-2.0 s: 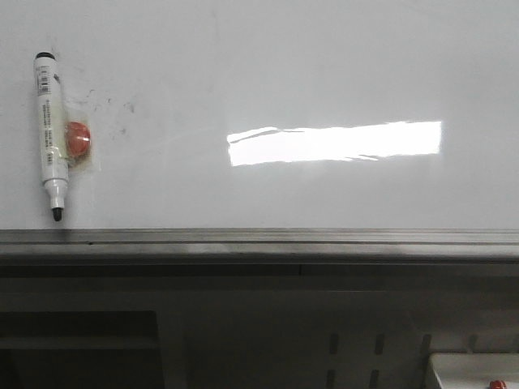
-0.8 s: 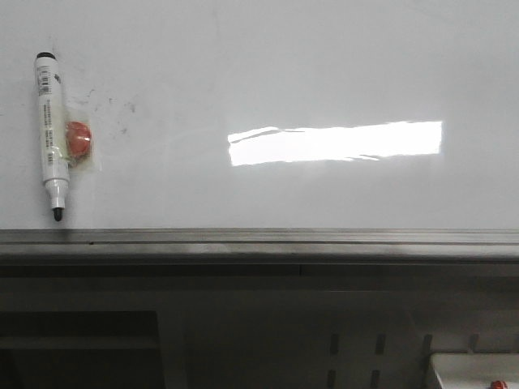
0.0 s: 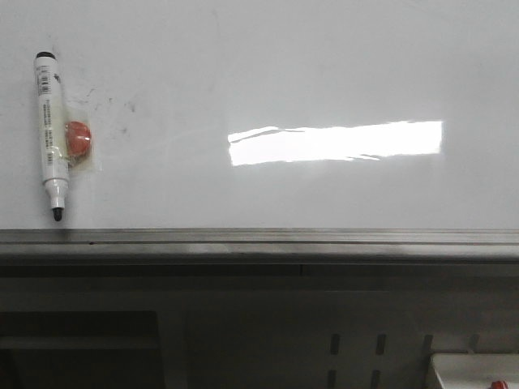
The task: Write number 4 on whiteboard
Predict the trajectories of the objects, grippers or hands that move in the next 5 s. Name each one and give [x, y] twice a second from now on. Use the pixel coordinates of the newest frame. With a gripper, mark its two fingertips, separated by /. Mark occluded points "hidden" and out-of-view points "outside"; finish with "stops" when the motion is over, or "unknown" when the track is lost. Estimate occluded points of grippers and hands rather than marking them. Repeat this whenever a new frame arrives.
white marker with taped red magnet: [54, 135] [54, 135] [54, 135] [54, 135] [54, 135] [55, 135] [108, 127] [123, 88] [123, 79] [126, 99] [122, 109]
left gripper: outside outside outside [61, 147]/[8, 122] [77, 160]/[24, 120] [97, 177]/[43, 118] [117, 203]/[81, 170] [112, 188]/[82, 152] [101, 184]/[72, 138] [100, 196]/[72, 148] [100, 201]/[72, 152]
right gripper: outside outside outside outside outside outside outside [260, 71]/[344, 75] [133, 63]/[253, 57] [58, 71]/[181, 54] [87, 75]/[159, 66]

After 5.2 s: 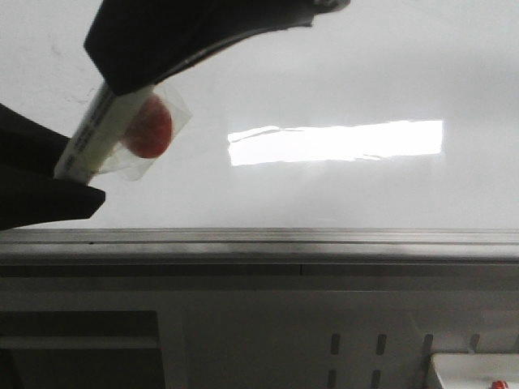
white marker with taped red magnet: [119, 111] [148, 61] [176, 10] [185, 6] [168, 58] [184, 82] [235, 76] [220, 23] [205, 51] [198, 112] [141, 97]
left gripper: [100, 203]/[71, 154] outside outside outside outside outside outside outside outside outside [58, 97]/[24, 36]
right gripper: [101, 71]/[150, 69] outside outside outside [152, 38]/[188, 41] [172, 52]/[208, 54] [228, 46]/[262, 48] outside [197, 38]/[232, 41] [188, 81]/[225, 81] [124, 62]/[172, 64]

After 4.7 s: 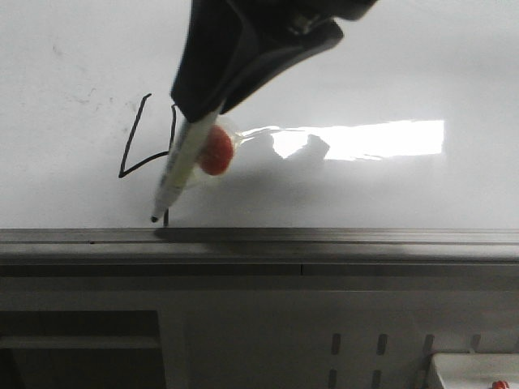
white marker with taped red magnet: [194, 139] [106, 70] [106, 73] [106, 76] [67, 79] [36, 139] [44, 139] [42, 141] [40, 142] stops
left gripper: outside [58, 97]/[24, 36] [80, 125]/[47, 76] [102, 153]/[71, 116] [79, 159]/[49, 144] [54, 190]/[12, 122] [66, 191]/[32, 122] outside outside outside outside
right gripper: [182, 109]/[221, 108] [85, 31]/[139, 35] [74, 34]/[142, 37] [63, 37]/[145, 38] outside outside outside outside outside outside outside

